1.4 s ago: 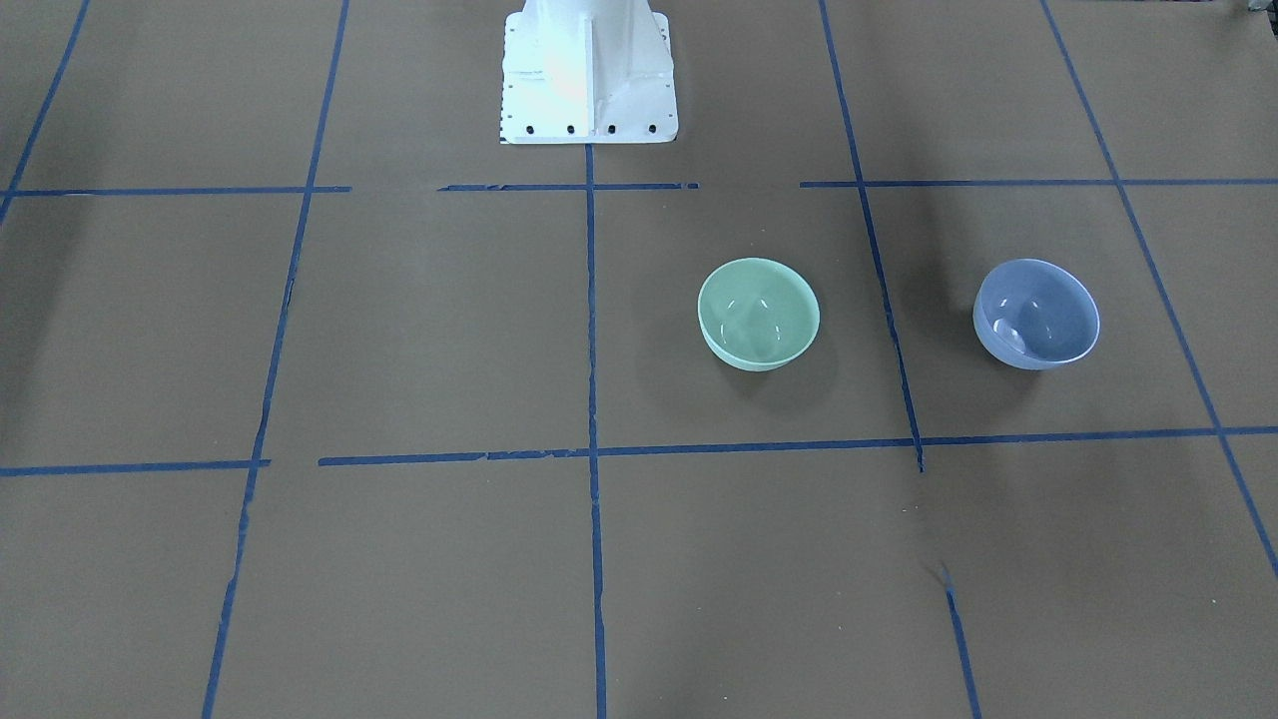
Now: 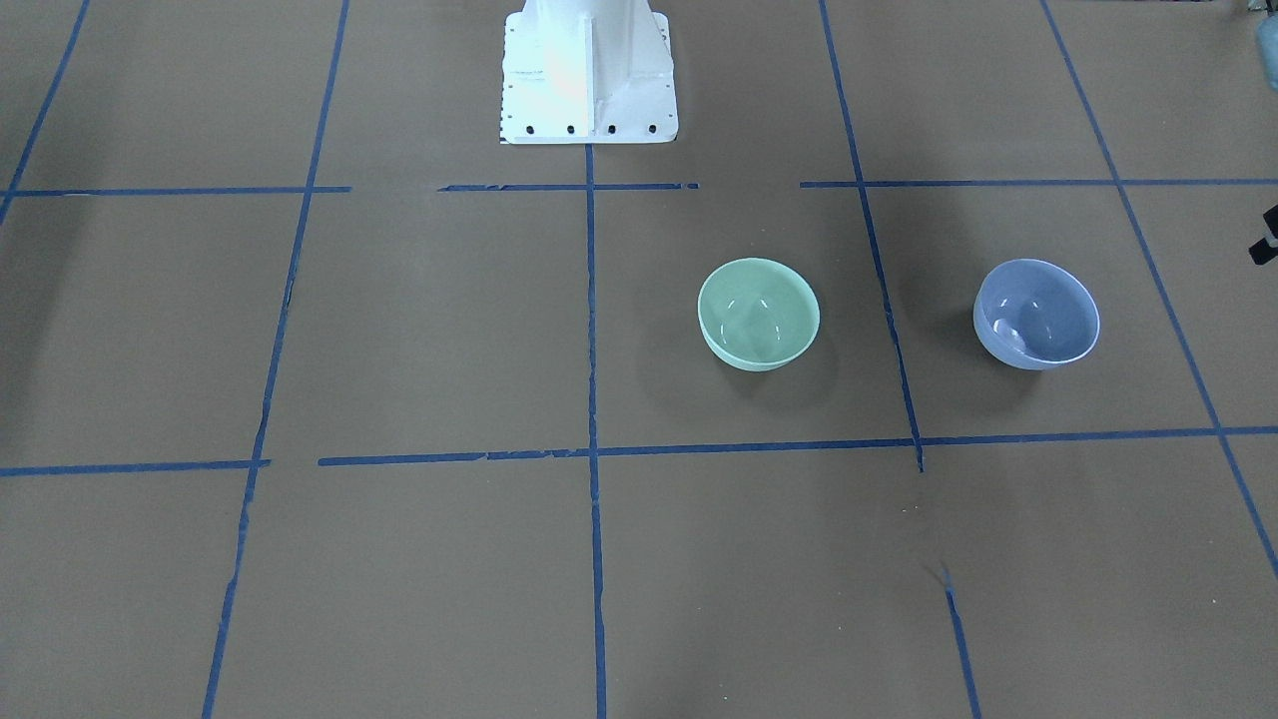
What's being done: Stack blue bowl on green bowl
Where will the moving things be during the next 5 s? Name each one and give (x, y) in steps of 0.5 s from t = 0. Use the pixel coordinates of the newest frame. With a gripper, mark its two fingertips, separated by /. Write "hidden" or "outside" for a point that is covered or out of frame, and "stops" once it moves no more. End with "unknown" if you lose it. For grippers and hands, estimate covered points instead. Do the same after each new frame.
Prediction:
blue bowl: (1036, 314) (1036, 314) (1036, 314) (1037, 300) (1038, 281) (1015, 259) (959, 233) (904, 207) (853, 215) (805, 248) (770, 275)
robot's left gripper: outside/(1251, 258) (1183, 291)/(1116, 291) (1115, 308)/(1055, 307) (1084, 312)/(1055, 311) (1065, 303)/(1062, 303) (1147, 259)/(1143, 258) (1231, 208)/(1226, 209) (1033, 191)/(1029, 191) (871, 232)/(867, 232) (830, 267)/(827, 267) (820, 276)/(817, 276)

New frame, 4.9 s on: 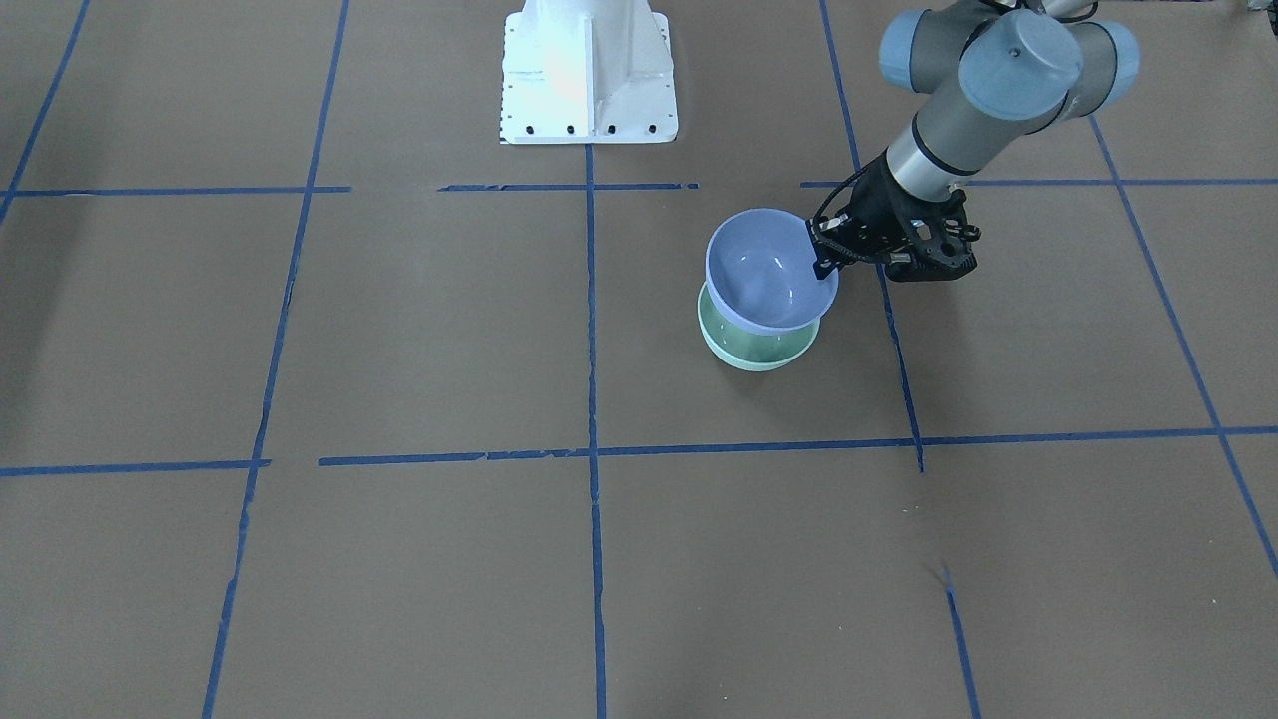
blue bowl: (771, 272) (767, 284) (764, 295) (761, 306) stops
robot's left gripper: (821, 272)/(818, 272) (820, 280)/(818, 280) (825, 290)/(808, 290) (849, 286)/(789, 284) (903, 291)/(836, 283) (1091, 303)/(1009, 285) outside/(1230, 291) outside outside stops

